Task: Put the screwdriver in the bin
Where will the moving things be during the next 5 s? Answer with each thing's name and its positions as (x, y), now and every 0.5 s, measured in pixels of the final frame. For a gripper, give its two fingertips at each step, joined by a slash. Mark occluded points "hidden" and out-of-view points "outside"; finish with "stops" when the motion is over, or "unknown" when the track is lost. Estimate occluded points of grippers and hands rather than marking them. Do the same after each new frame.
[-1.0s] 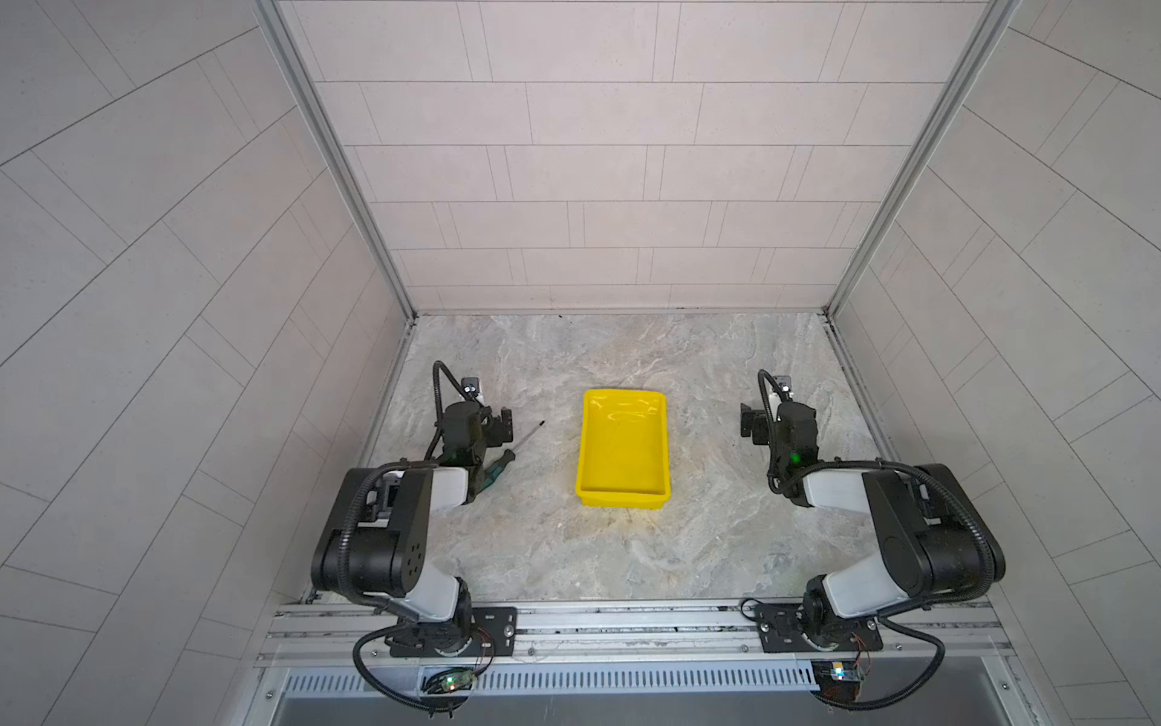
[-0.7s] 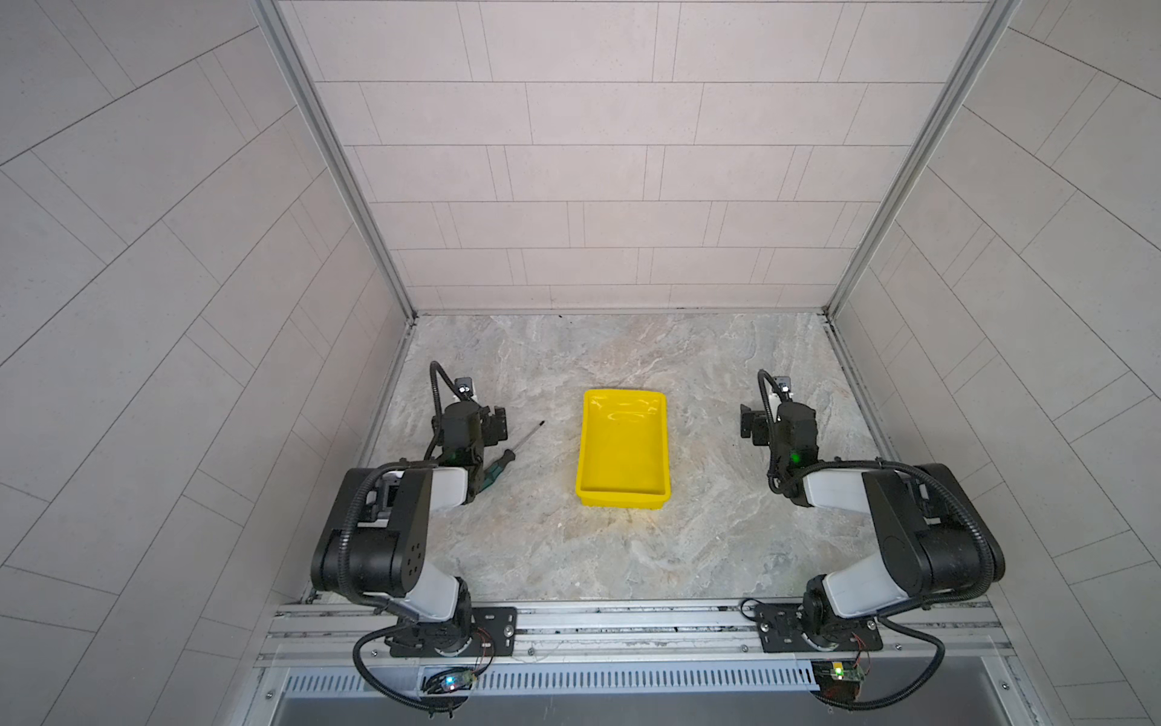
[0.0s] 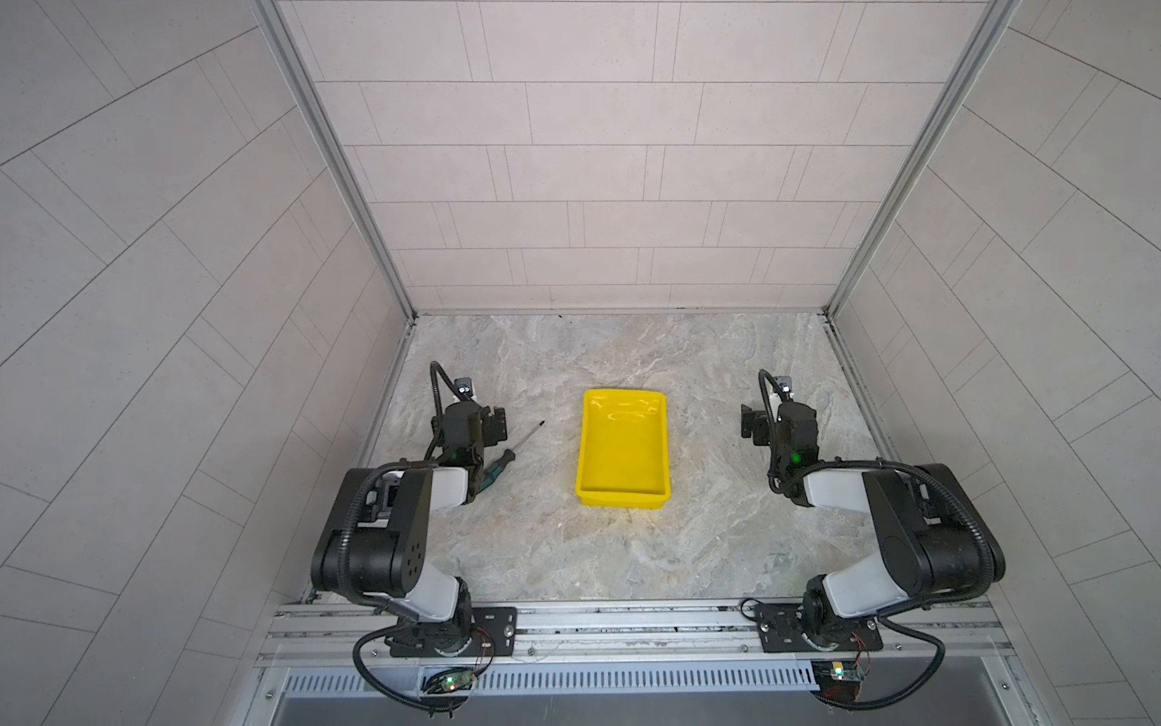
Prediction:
green-handled screwdriver: (504, 459) (504, 459) (504, 459) (505, 460) (506, 463) (504, 464) (514, 449) (564, 449) (617, 450) (625, 456) (623, 459)
left gripper: (481, 408)/(501, 408) (459, 354)/(481, 352) (486, 466)/(519, 466) (467, 477)/(515, 479) (476, 474)/(513, 476) (493, 474)/(510, 474) (505, 460)/(522, 462) (554, 459)/(571, 465) (605, 459)/(623, 469) (613, 465)/(635, 477) (604, 430)/(625, 441)
right gripper: (744, 407)/(762, 408) (757, 383)/(775, 388) (729, 397)/(742, 427) (720, 405)/(736, 432) (720, 407)/(735, 432) (720, 407)/(734, 432) (717, 407)/(733, 434) (717, 405)/(733, 432) (717, 403)/(733, 430) (721, 401)/(737, 429) (731, 404)/(746, 431)

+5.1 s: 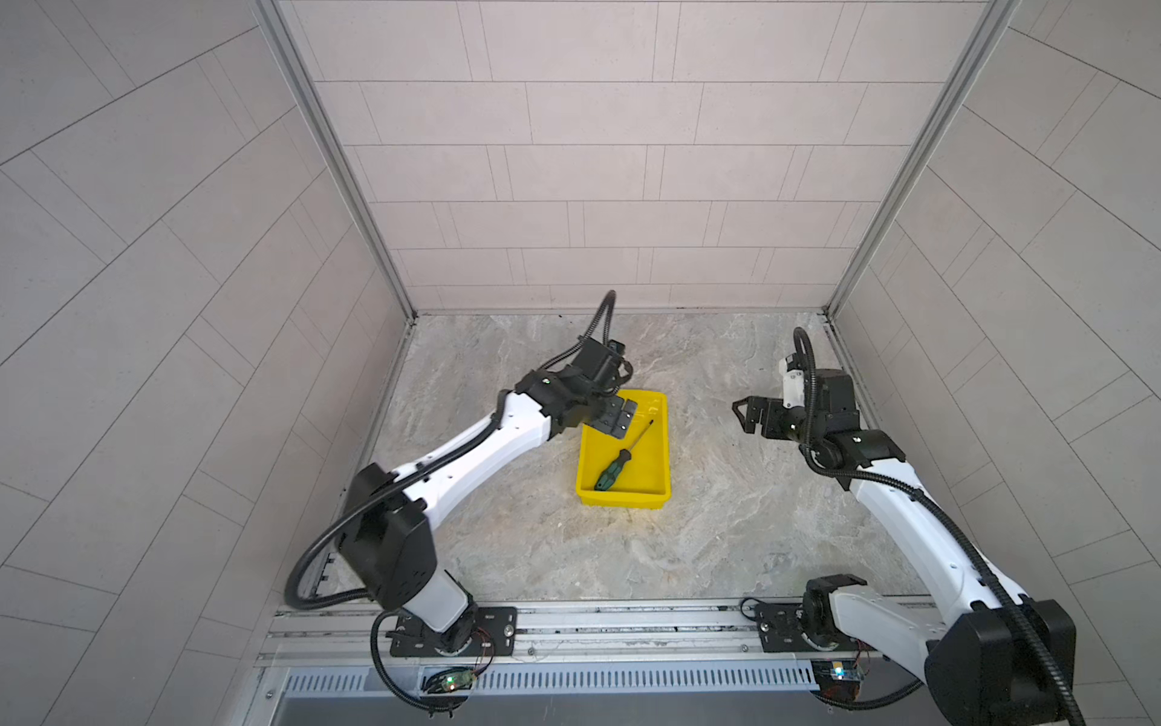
left gripper: (602, 421)/(622, 432) (545, 384)/(565, 386) (530, 376)/(550, 377) (552, 373)/(572, 373) (540, 385)/(560, 385) (501, 407)/(521, 407) (465, 417)/(483, 414) (477, 415)/(497, 415) stops
right gripper: (733, 405)/(747, 432) (746, 390)/(758, 420) (754, 394)/(764, 425) (756, 404)/(767, 434) (754, 409)/(767, 431) (753, 407)/(767, 418) (756, 405)/(772, 410) (744, 412)/(762, 414) stops

